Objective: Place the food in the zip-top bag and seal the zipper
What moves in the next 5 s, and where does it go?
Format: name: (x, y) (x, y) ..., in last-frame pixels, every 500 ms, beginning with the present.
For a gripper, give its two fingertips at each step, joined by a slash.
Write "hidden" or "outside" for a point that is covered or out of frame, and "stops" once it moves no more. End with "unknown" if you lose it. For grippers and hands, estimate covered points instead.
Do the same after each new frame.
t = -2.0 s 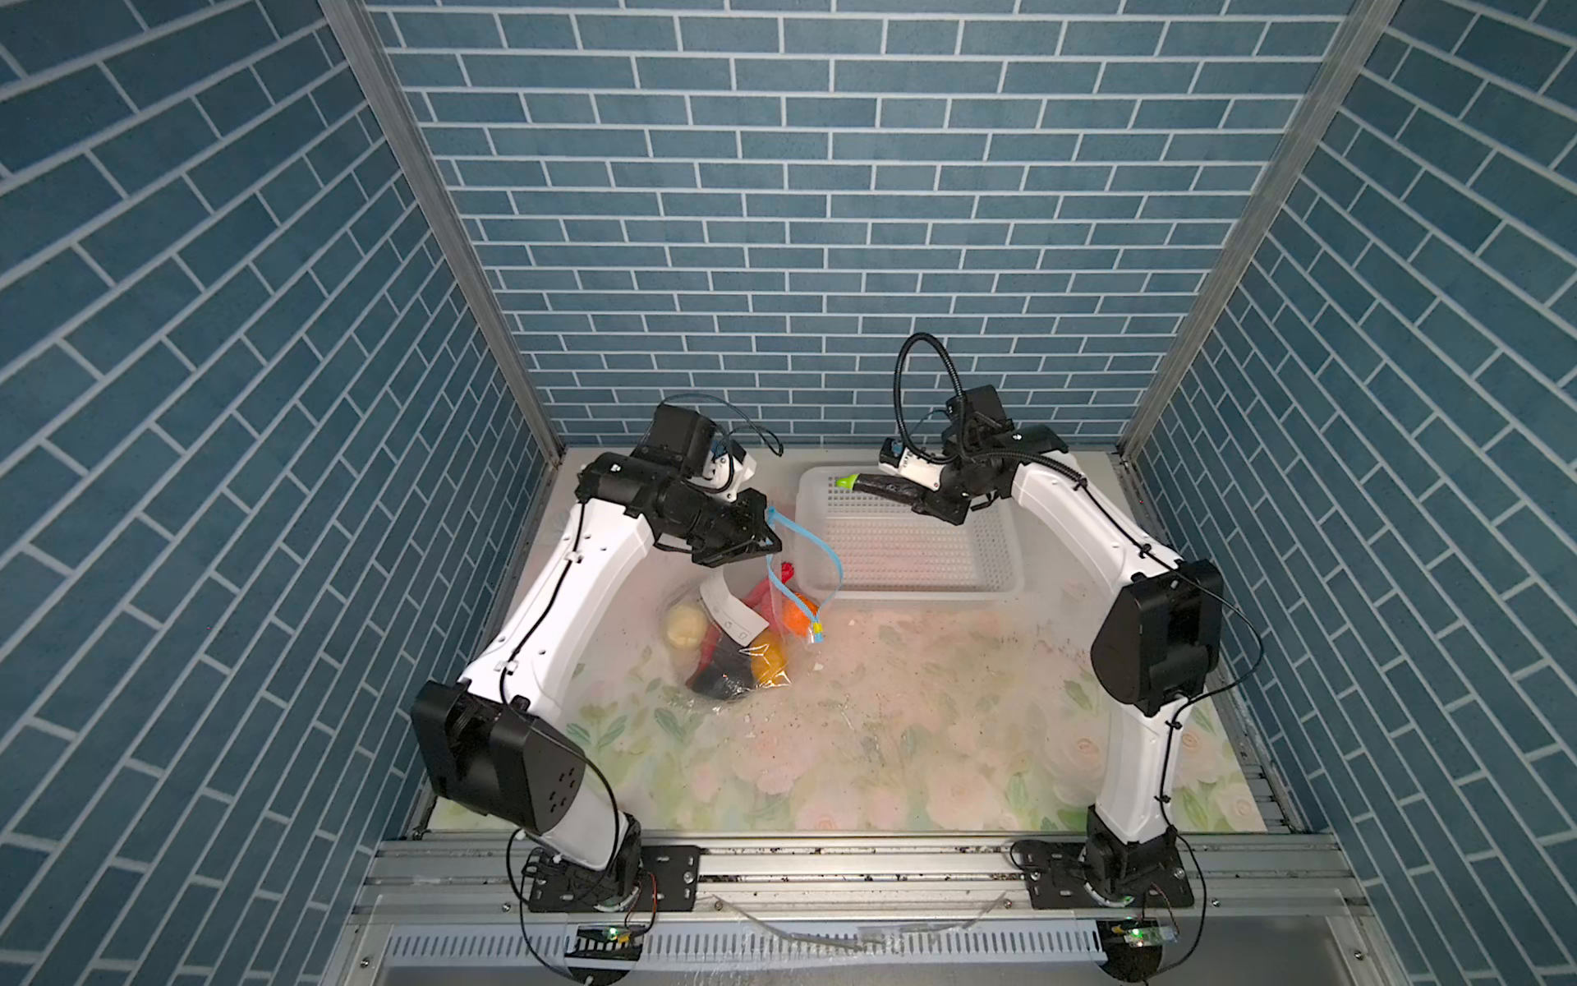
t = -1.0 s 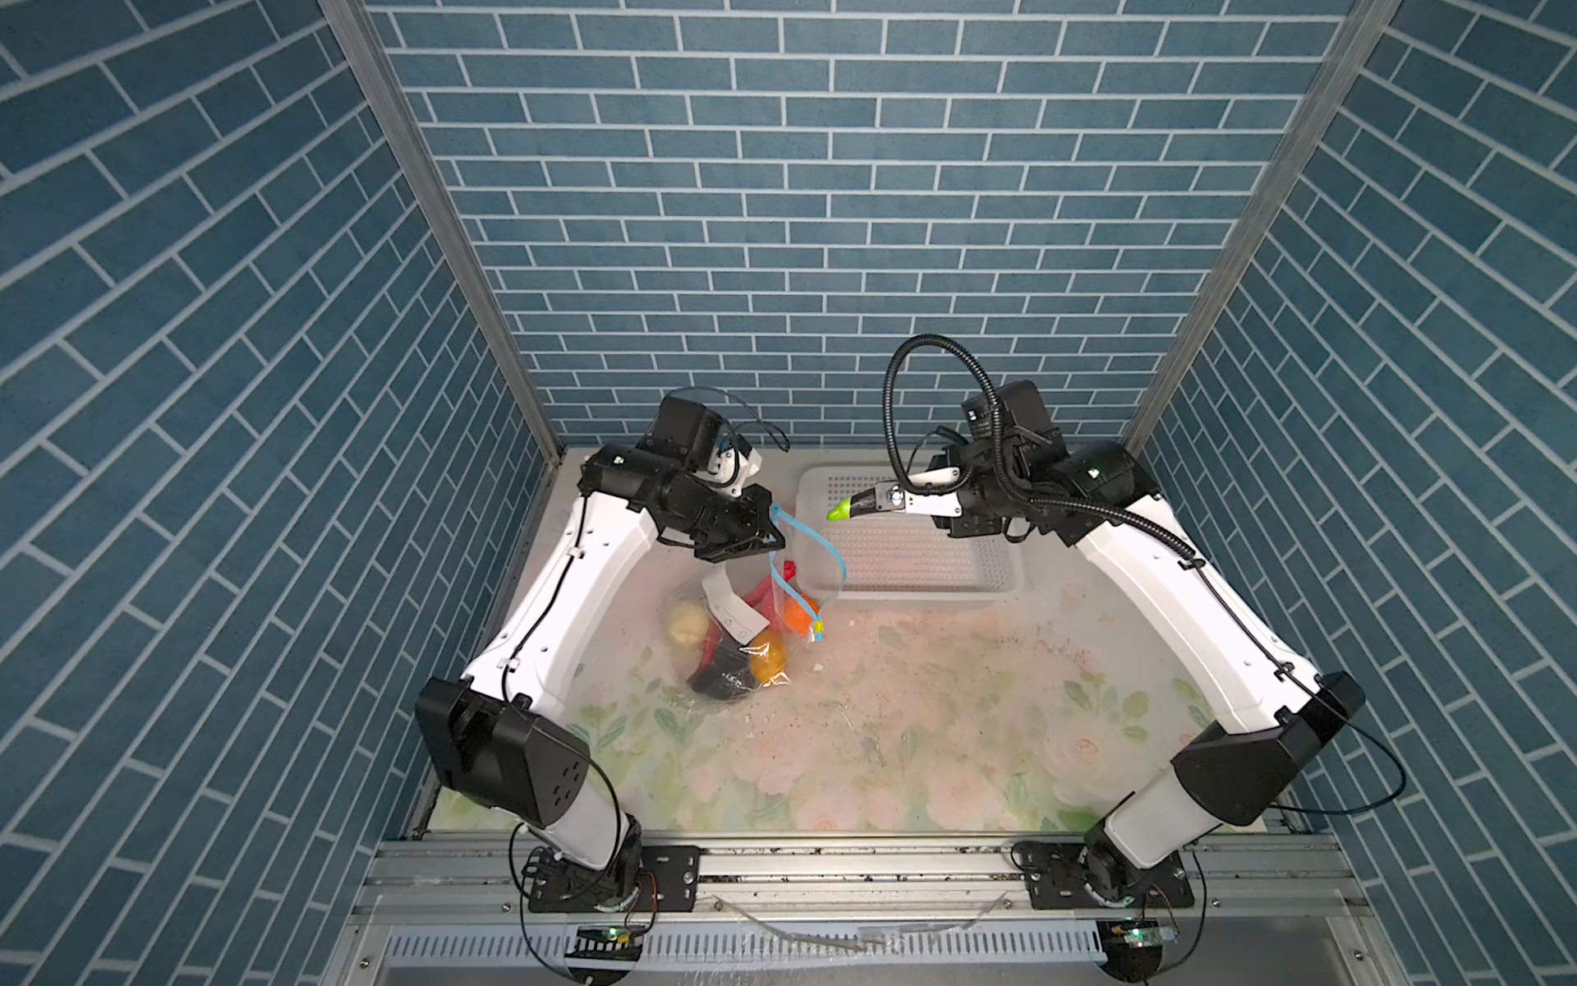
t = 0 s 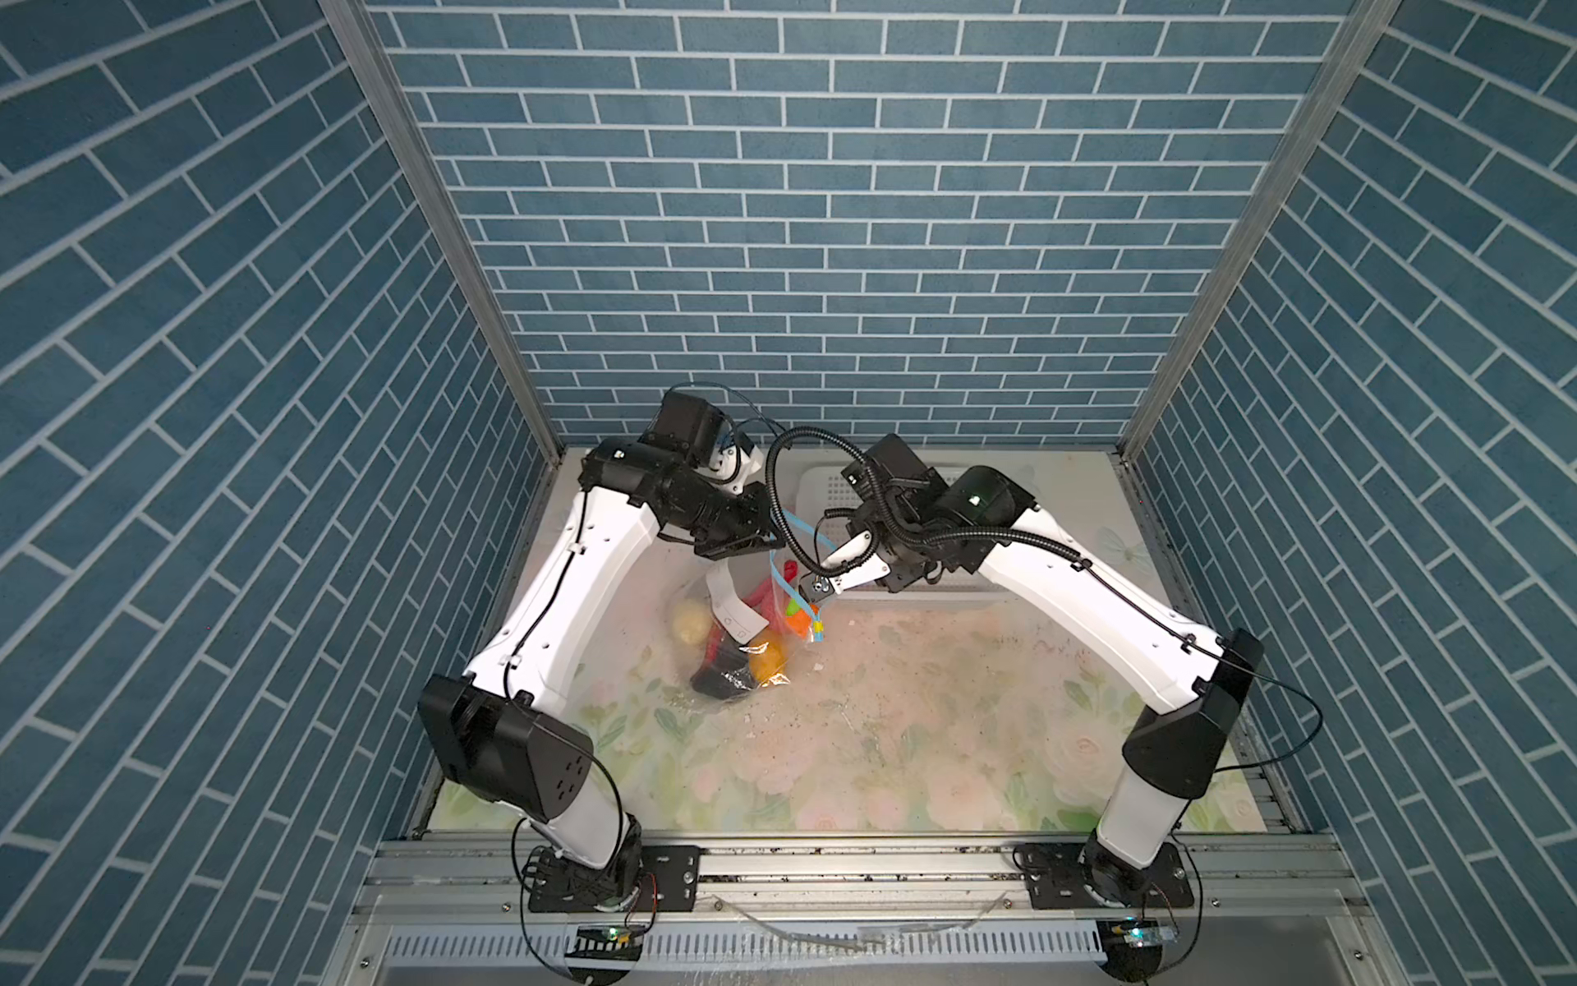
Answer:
robot's right gripper: (874, 562)/(859, 537) (851, 571)/(835, 548) (847, 578)/(824, 548) (844, 578)/(819, 545) (836, 531)/(828, 489) (851, 529)/(870, 492) (883, 566)/(917, 544) (878, 598)/(913, 584) (878, 580)/(914, 568) (893, 586)/(924, 571) (889, 591)/(921, 578)

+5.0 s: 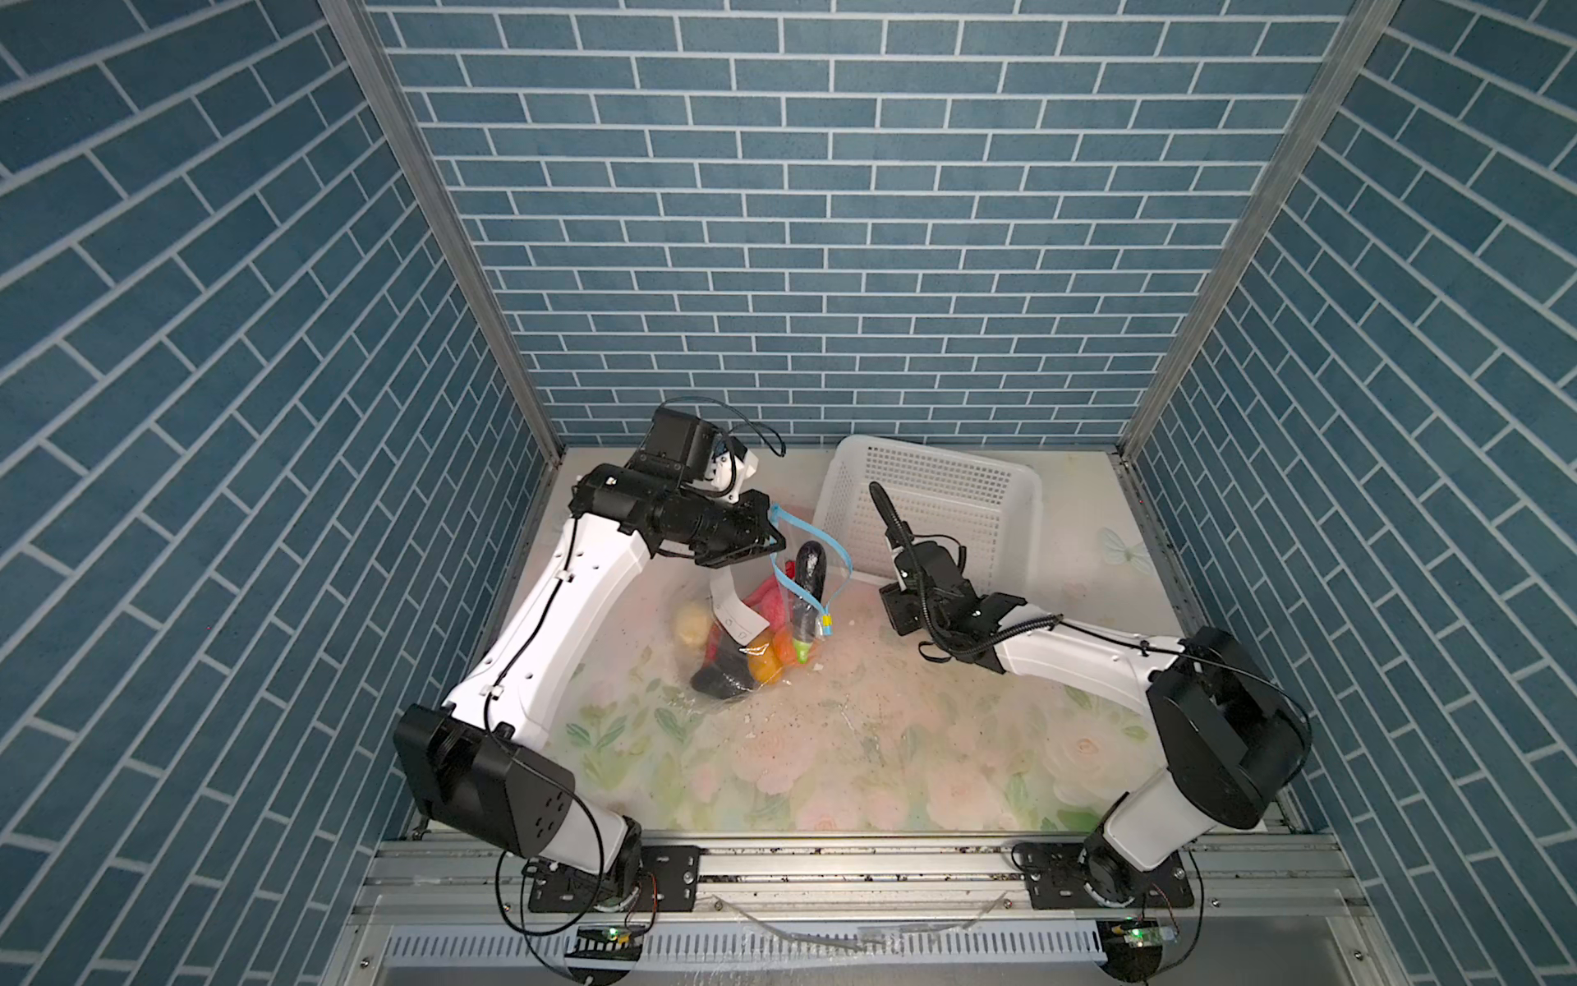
white plastic basket: (929, 515) (931, 530) (934, 529) (950, 521) (963, 510) (969, 505) (970, 504) (972, 499) (976, 481) stops
robot's right gripper: (889, 591)/(921, 578) (892, 595)/(925, 577) (890, 593)/(920, 578) (920, 578)/(951, 563) (941, 565)/(978, 548) (956, 563)/(1003, 564) (950, 603)/(996, 610) (976, 590)/(1021, 593) (990, 546)/(1033, 552) (970, 539)/(1005, 552) (864, 527)/(892, 542)

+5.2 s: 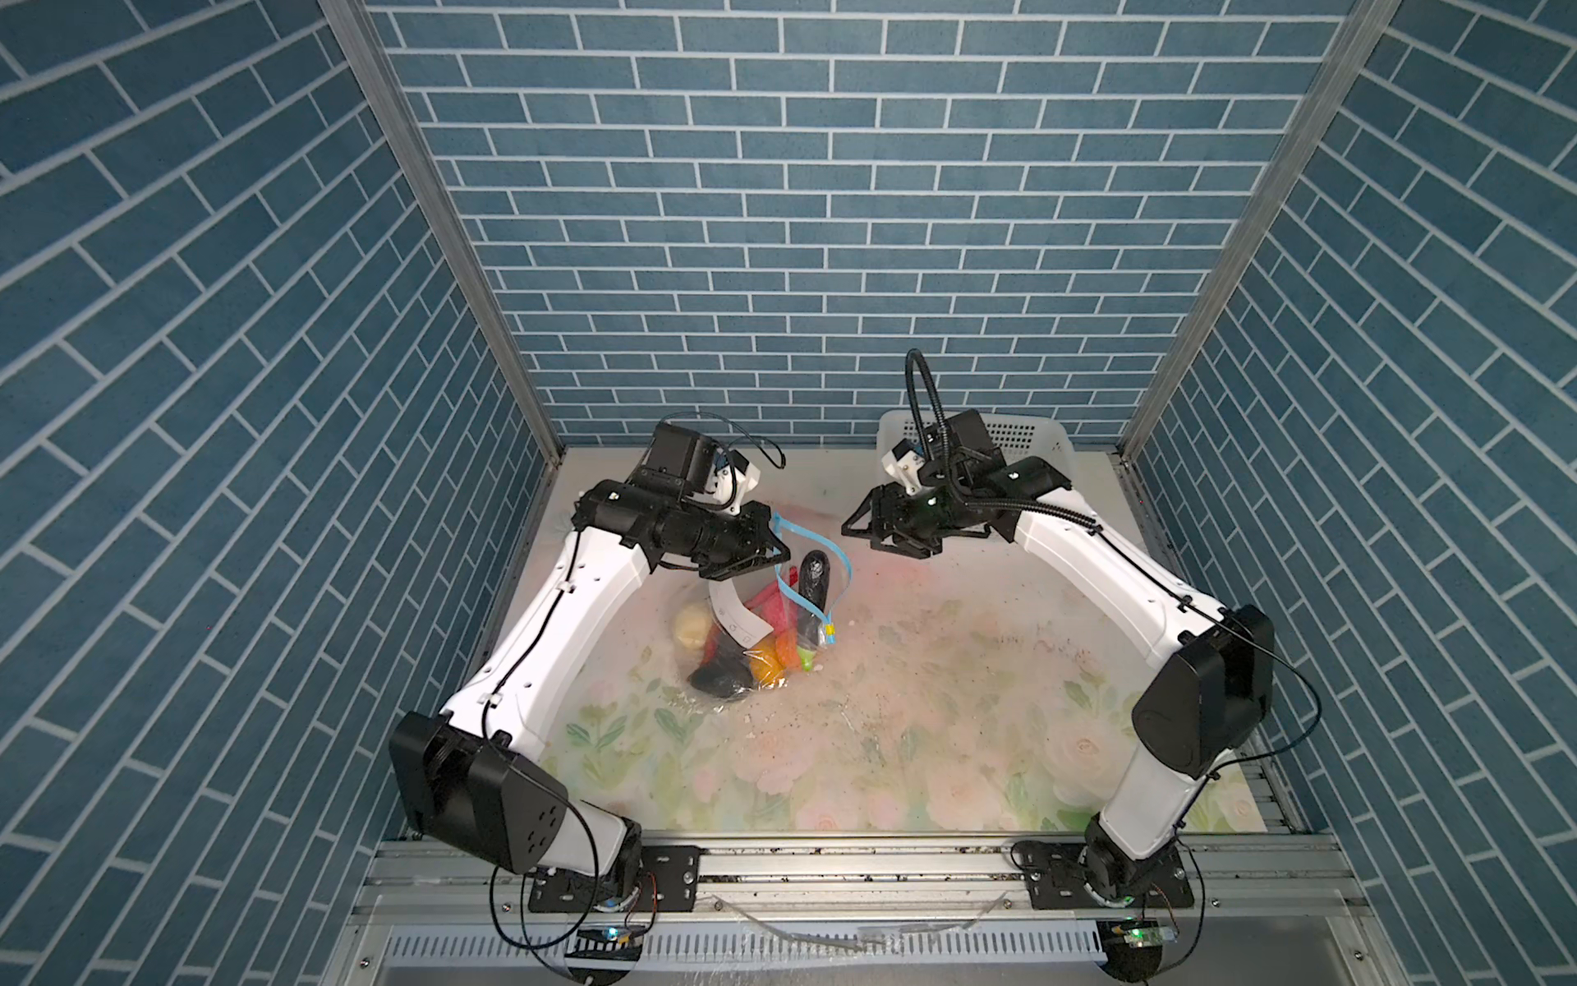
dark eggplant with green stem: (811, 604) (811, 604) (811, 569) (806, 563) (783, 590) stops
clear zip-top bag with blue zipper: (761, 609) (761, 609) (791, 584) (799, 559) stops
robot's left gripper: (789, 555)/(789, 555) (790, 556)/(790, 556) (780, 545)/(780, 545) (758, 533)/(758, 533) (755, 549)/(755, 548) (754, 535)/(754, 535) (757, 542)/(757, 542) (760, 539)/(761, 539) stops
robot's right gripper: (844, 531)/(871, 544) (843, 578)/(844, 579) (832, 518)/(833, 518) (824, 493)/(825, 493) (820, 501)/(821, 501) (820, 489)/(821, 489) (810, 494)/(811, 494) (804, 496)/(812, 493) (823, 520)/(847, 497) (837, 566)/(856, 532) (849, 545)/(858, 530)

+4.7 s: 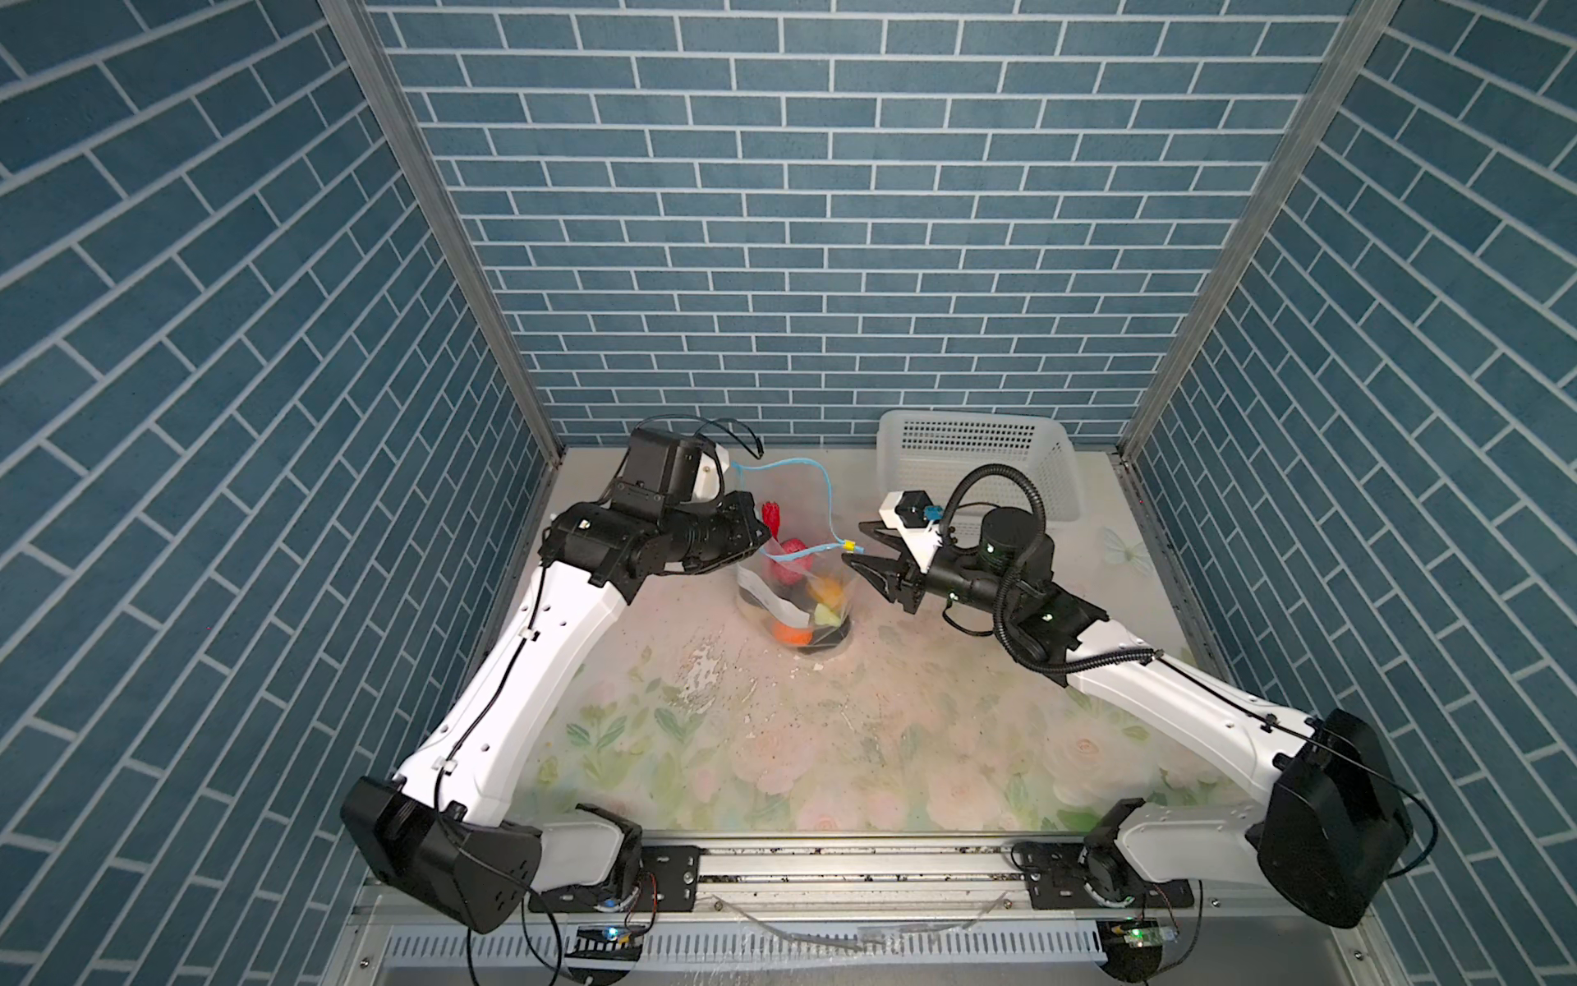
dark eggplant with green stem: (793, 597) (793, 597) (797, 597) (808, 609) (818, 611) (823, 611) (835, 612) stops
clear zip-top bag with blue zipper: (796, 560) (793, 557) (794, 560) (801, 572) (809, 578) (808, 578) (819, 583) stops
robot's left gripper: (769, 533)/(770, 533) (768, 533)/(768, 533) (762, 535)/(766, 534) (746, 519)/(772, 512) (762, 482)/(799, 482) (853, 447)/(883, 456) (856, 513)/(881, 521) (864, 499)/(890, 514) (887, 506)/(898, 516) (891, 510)/(894, 513) (881, 514)/(884, 517)
robot's right gripper: (845, 554)/(861, 527) (851, 541)/(852, 540) (850, 553)/(851, 552) (857, 541)/(857, 540) (867, 534)/(867, 533) (876, 536)/(876, 535) (893, 521)/(893, 520) stops

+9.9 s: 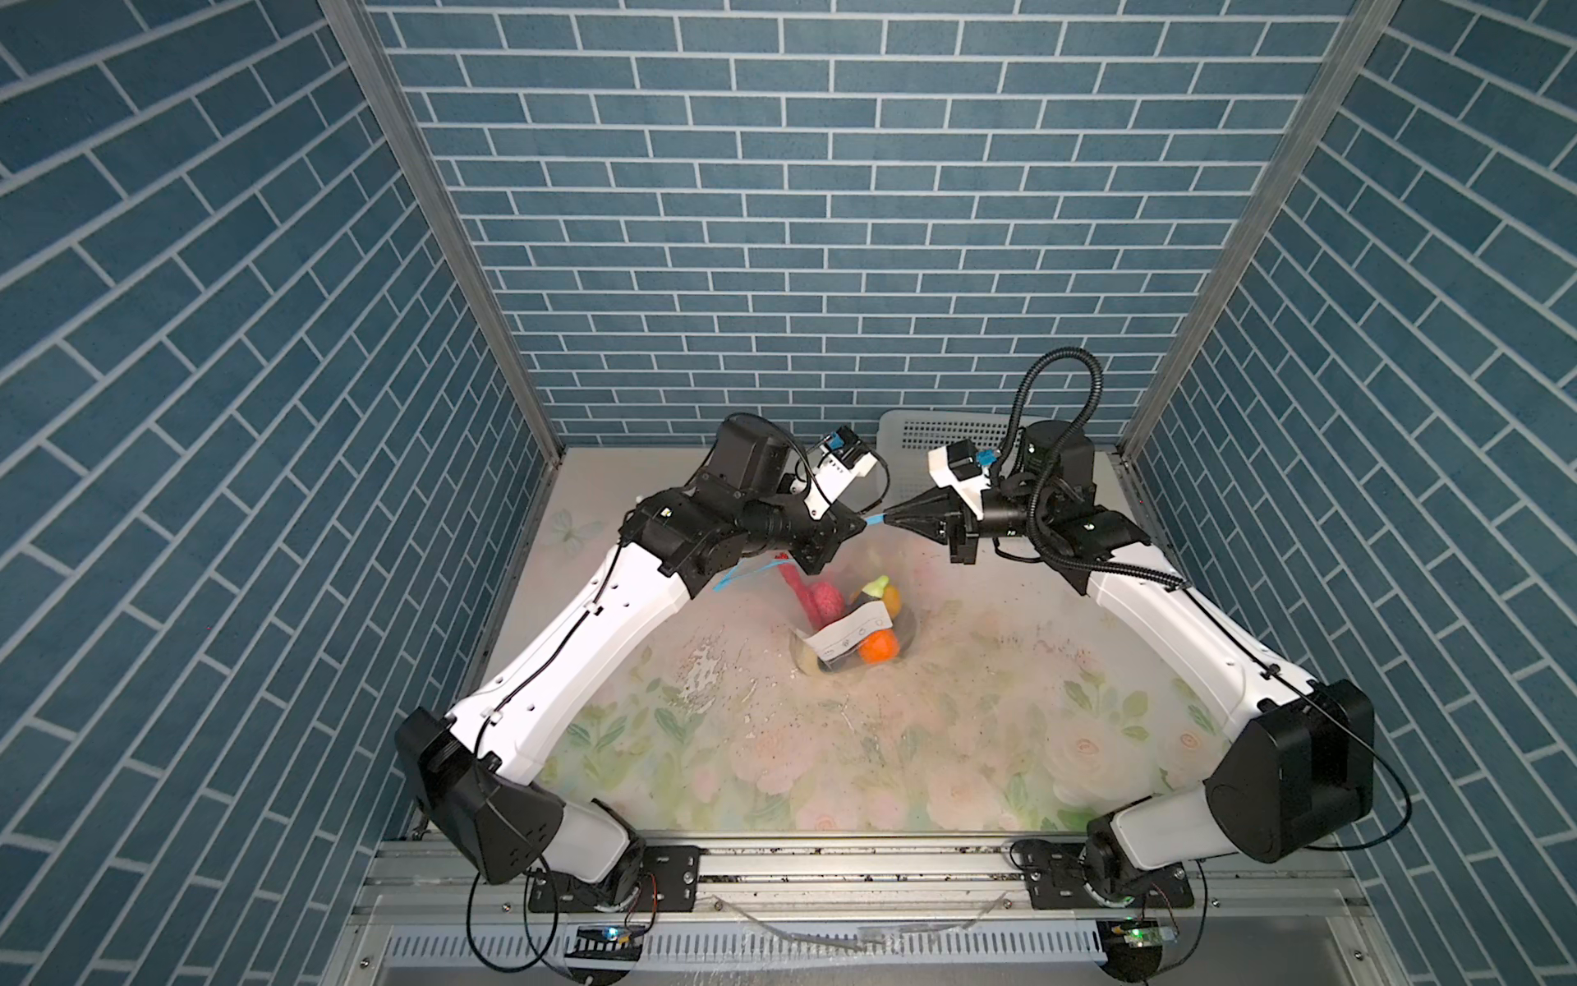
dark eggplant with green stem: (853, 626) (855, 629) (857, 631) (859, 632) (861, 634) (865, 636) (868, 634) (871, 633) (875, 631) stops
clear zip-top bag with blue zipper: (828, 592) (831, 594) (836, 596) (842, 598) (847, 600) (853, 601) (854, 599) stops
robot's left gripper: (857, 522)/(861, 525) (845, 526)/(848, 530) (835, 533)/(838, 537) (825, 538)/(828, 542) (815, 542)/(819, 546) (807, 550)/(811, 553) (799, 553)/(803, 557) (788, 558)/(792, 561) (775, 562)/(779, 566) (760, 573)/(764, 576) (754, 574)/(759, 579)
robot's right gripper: (887, 515)/(887, 514) (893, 514)/(893, 513) (898, 514)/(898, 513) (906, 510)/(906, 509) (910, 510)/(910, 509) (916, 510)/(916, 509) (924, 507)/(924, 506) stops

